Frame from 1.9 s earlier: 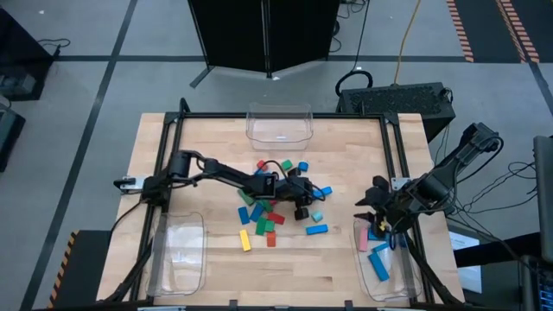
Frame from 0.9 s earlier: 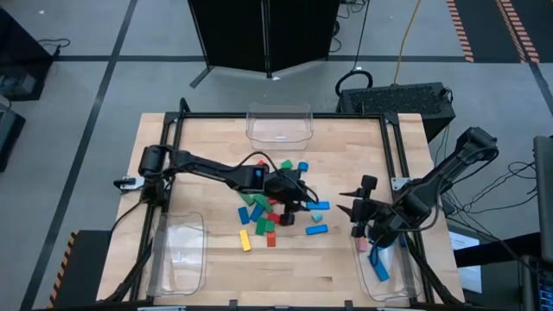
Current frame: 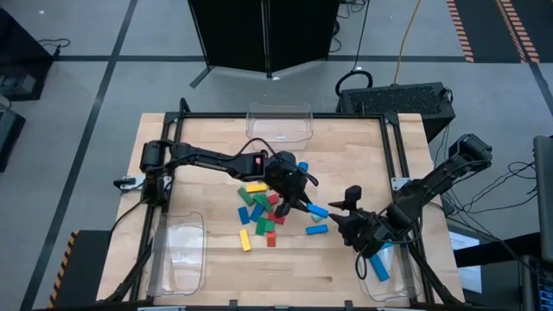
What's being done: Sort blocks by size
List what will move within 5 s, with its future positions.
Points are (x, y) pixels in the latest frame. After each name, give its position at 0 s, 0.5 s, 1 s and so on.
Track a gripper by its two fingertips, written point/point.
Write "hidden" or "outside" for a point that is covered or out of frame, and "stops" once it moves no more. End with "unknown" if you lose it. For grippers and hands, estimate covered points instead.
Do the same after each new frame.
long blue block: (317, 211) (321, 197) (323, 194) (327, 199) (326, 199) (334, 198) (350, 204) (364, 218) (374, 232) stops
robot's left gripper: (311, 204)/(309, 209) (314, 193)/(313, 198) (316, 191)/(314, 195) (319, 196)/(317, 201) (316, 195)/(315, 201) (313, 193)/(311, 201) (310, 190)/(309, 198) (311, 194)/(310, 202) (310, 199)/(309, 208) (310, 204)/(308, 212) (310, 206)/(308, 215)
robot's right gripper: (328, 212)/(328, 203) (331, 206)/(332, 196) (332, 204)/(334, 195) (331, 201)/(333, 194) (331, 200)/(332, 197) (337, 198)/(338, 196) (356, 203)/(356, 200) (371, 221)/(371, 218) (380, 234)/(381, 231) (380, 244)/(381, 239) (376, 253)/(378, 245)

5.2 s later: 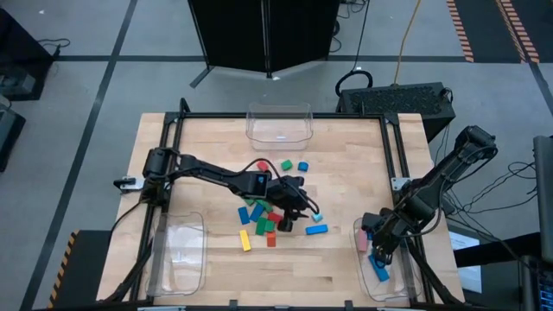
long blue block: (316, 229) (316, 229) (317, 230) (317, 232) (317, 232) (319, 228) (319, 219) (310, 202) (297, 195) stops
robot's left gripper: (311, 209)/(308, 218) (317, 218)/(315, 227) (312, 219)/(311, 235) (313, 224)/(310, 240) (313, 226)/(311, 238) (314, 225)/(314, 228) (312, 217)/(312, 220) (305, 200)/(305, 203) (290, 193)/(290, 196) stops
robot's right gripper: (373, 251)/(375, 245) (370, 245)/(371, 240) (363, 234)/(364, 229) (363, 234)/(364, 229) (363, 234)/(364, 229) (359, 228)/(359, 225) (344, 219)/(344, 216) (333, 213)/(333, 210) (315, 202)/(317, 193) (304, 197)/(308, 180) (301, 197)/(302, 186)

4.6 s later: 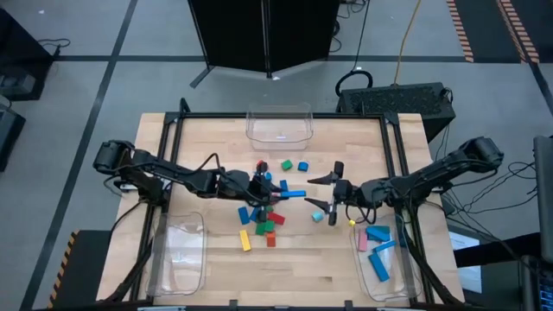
long blue block: (293, 194) (294, 194) (293, 194) (294, 194) (308, 189) (339, 190) (356, 214) (371, 244) (373, 259) (367, 270) (365, 275)
robot's left gripper: (288, 193)/(288, 196) (289, 193)/(289, 196) (289, 194)/(289, 197) (286, 192)/(286, 199) (282, 189)/(282, 198) stops
robot's right gripper: (305, 197)/(307, 181) (300, 197)/(301, 187) (299, 195)/(299, 193) (299, 196)/(299, 193) (313, 190)/(314, 188) (344, 191)/(344, 189) (360, 214)/(360, 212) (376, 244)/(376, 241) (381, 257)/(383, 251) (380, 253)/(383, 245) (368, 241)/(369, 232)

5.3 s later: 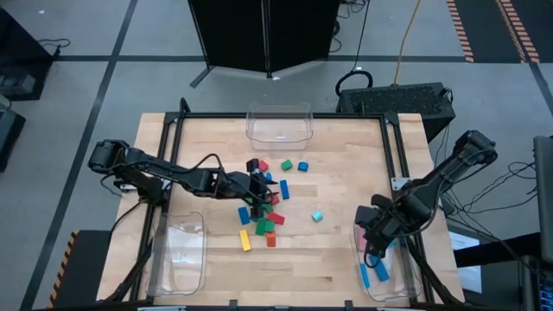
dark blue block: (284, 189) (284, 189) (284, 189) (284, 189) (284, 189) (284, 189) hidden hidden hidden hidden (289, 208)
robot's left gripper: (278, 184)/(279, 192) (277, 184)/(277, 192) (275, 185)/(275, 193) (269, 175)/(268, 183) (278, 182)/(274, 189) (288, 180)/(279, 189) (287, 184)/(278, 191) (284, 185)/(279, 189) (283, 181)/(280, 184) (282, 181)/(279, 184) (286, 201)/(284, 204)
robot's right gripper: (363, 236)/(365, 228) (339, 207)/(342, 198) (332, 191)/(336, 182) (326, 197)/(329, 188) (327, 200)/(329, 191) (330, 202)/(332, 193) (330, 202)/(332, 193) (330, 202)/(332, 193) (332, 201)/(334, 192) (335, 197)/(339, 189) (321, 213)/(322, 204)

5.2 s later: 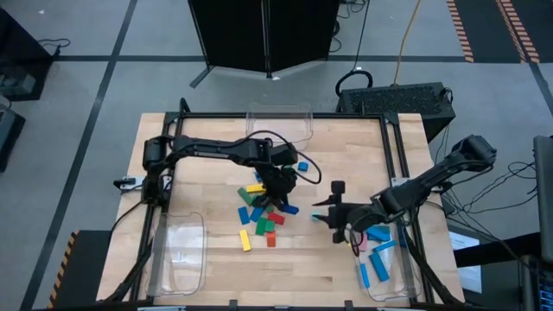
dark blue block: (289, 208) (289, 208) (289, 208) (296, 207) (304, 205) (329, 205) (351, 225) (365, 239) (368, 247) stops
robot's left gripper: (286, 206)/(283, 209) (286, 205)/(283, 209) (287, 205)/(284, 209) (287, 206)/(284, 209) (281, 202)/(279, 206) (274, 204)/(272, 207) (271, 204)/(269, 208) (270, 206)/(268, 210) (270, 202)/(269, 206) (265, 195)/(264, 199) (261, 188)/(259, 193)
robot's right gripper: (313, 214)/(313, 205) (298, 212)/(298, 204) (294, 213)/(294, 206) (294, 210)/(294, 207) (301, 206)/(301, 203) (328, 206)/(328, 203) (350, 225)/(349, 222) (363, 238)/(362, 235) (365, 245)/(364, 238) (364, 240)/(363, 233) (354, 222)/(354, 214)

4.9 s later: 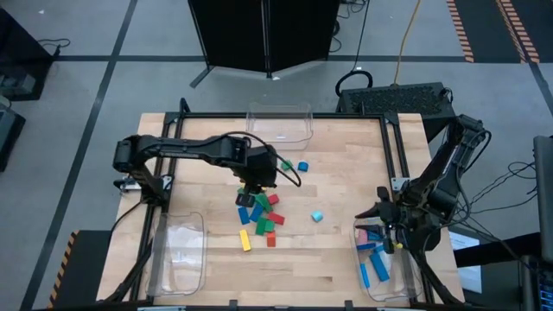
long green block: (245, 196) (245, 196) (245, 196) (248, 196) (253, 197) (258, 198) (260, 197) (262, 195) (270, 199) (273, 202) (276, 201)
robot's left gripper: (264, 187)/(262, 192) (256, 191)/(255, 196) (247, 191)/(247, 195) (245, 192)/(243, 197) (246, 189)/(243, 200) (246, 190)/(243, 201) (246, 193)/(244, 198) (250, 189)/(249, 195) (267, 196)/(266, 202) (268, 201)/(266, 208) (270, 200)/(269, 206)
robot's right gripper: (356, 226)/(355, 218) (346, 209)/(347, 202) (336, 200)/(339, 193) (332, 200)/(335, 193) (329, 202)/(331, 195) (329, 202)/(331, 195) (329, 202)/(331, 195) (327, 203)/(330, 196) (305, 210)/(306, 203) (291, 209)/(290, 202) (285, 208)/(282, 197)

